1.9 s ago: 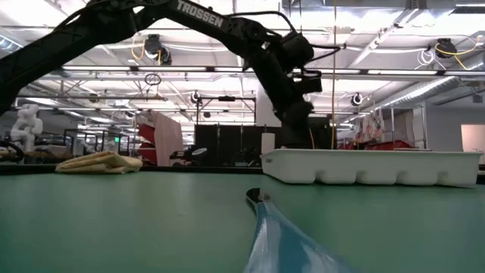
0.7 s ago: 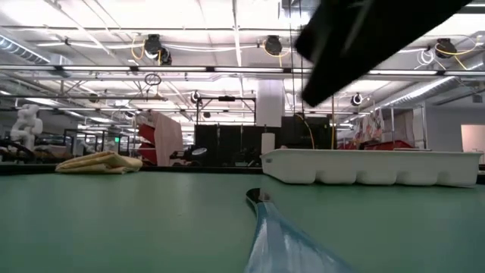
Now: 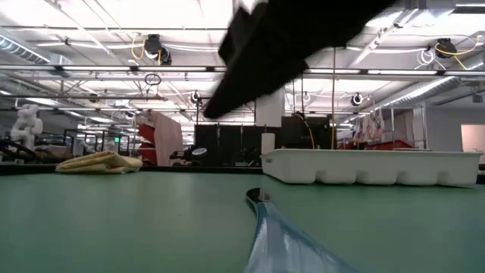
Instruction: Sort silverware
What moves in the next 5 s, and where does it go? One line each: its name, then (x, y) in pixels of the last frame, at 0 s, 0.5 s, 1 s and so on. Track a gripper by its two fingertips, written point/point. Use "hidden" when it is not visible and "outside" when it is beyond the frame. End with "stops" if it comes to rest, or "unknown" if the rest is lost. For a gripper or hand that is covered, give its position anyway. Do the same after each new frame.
blue-handled knife: (277, 231) (388, 240) (432, 220) (467, 204) stops
robot's left gripper: outside outside outside outside (211, 0)/outside (213, 6)/outside (226, 5)/outside (225, 5)/outside outside (234, 3)/outside outside
robot's right gripper: (220, 80)/(206, 105) (397, 252)/(354, 238) outside/(459, 171) outside outside outside outside outside outside outside outside

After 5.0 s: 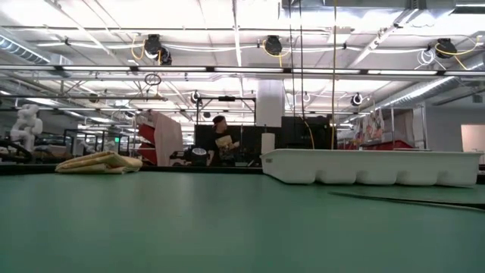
blue-handled knife: (464, 203) (467, 203) (467, 203) (467, 203) (467, 203) (467, 203) (453, 203) (420, 201) (393, 200) (371, 197) (200, 183)
robot's left gripper: outside outside (347, 121)/(347, 120) (365, 142)/(365, 142) (347, 183)/(347, 183) (333, 175)/(333, 175) (367, 184)/(367, 184) (294, 224)/(294, 224) (281, 234)/(281, 234) (258, 221)/(258, 221) (145, 183)/(145, 183)
robot's right gripper: outside outside outside outside outside outside outside outside (452, 94)/(455, 98) (445, 94)/(451, 100) (399, 70)/(405, 76)

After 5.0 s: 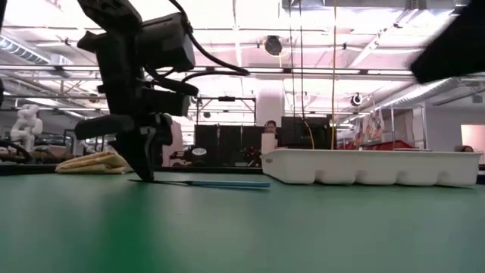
blue-handled knife: (200, 183) (198, 183) (198, 183) (203, 184) (210, 184) (218, 184) (220, 184) (217, 184) (213, 183) (219, 163) (248, 114)
robot's left gripper: (145, 183)/(145, 183) (138, 185)/(138, 185) (139, 184)/(139, 185) (146, 184)/(145, 184) (153, 182)/(152, 183) (162, 180)/(161, 180) (162, 184)/(162, 184) (163, 182)/(162, 182) (179, 110)/(179, 110) (172, 93)/(172, 92) (172, 93)/(172, 93)
robot's right gripper: (411, 74)/(416, 80) (280, 107)/(299, 110) (270, 59)/(282, 64) (280, 104)/(281, 107) (256, 135)/(265, 137) (237, 195)/(253, 192) (247, 229)/(263, 223) (257, 236)/(267, 231) (249, 226)/(254, 223) (237, 183)/(238, 183) (256, 104)/(256, 104)

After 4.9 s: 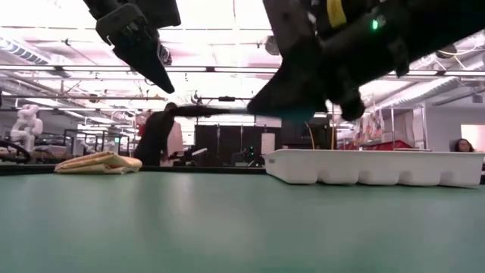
blue-handled knife: (242, 112) (282, 122) (321, 133) (346, 139) (336, 147) hidden hidden hidden hidden hidden hidden
robot's left gripper: (172, 93)/(172, 92) (172, 93)/(172, 93) (172, 92)/(172, 92) (172, 92)/(172, 92) (172, 92)/(172, 92) (172, 92)/(172, 92) outside outside outside (114, 16)/(114, 15) outside
robot's right gripper: (251, 112)/(251, 112) (308, 92)/(308, 92) (355, 117)/(355, 117) (344, 138)/(344, 138) (336, 148)/(336, 148) (321, 152)/(332, 150) outside outside (414, 25)/(412, 35) (413, 31)/(413, 31) outside

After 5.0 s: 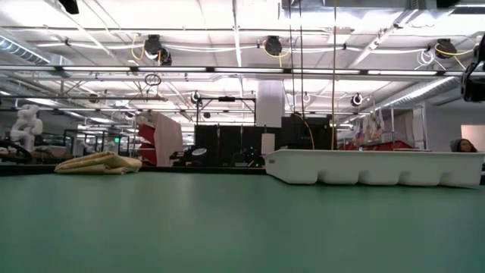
robot's left gripper: outside outside (109, 5)/(109, 4) (108, 25)/(107, 24) (120, 32)/(120, 31) (127, 65)/(126, 65) stops
robot's right gripper: outside outside outside outside outside (438, 52)/(435, 54) stops

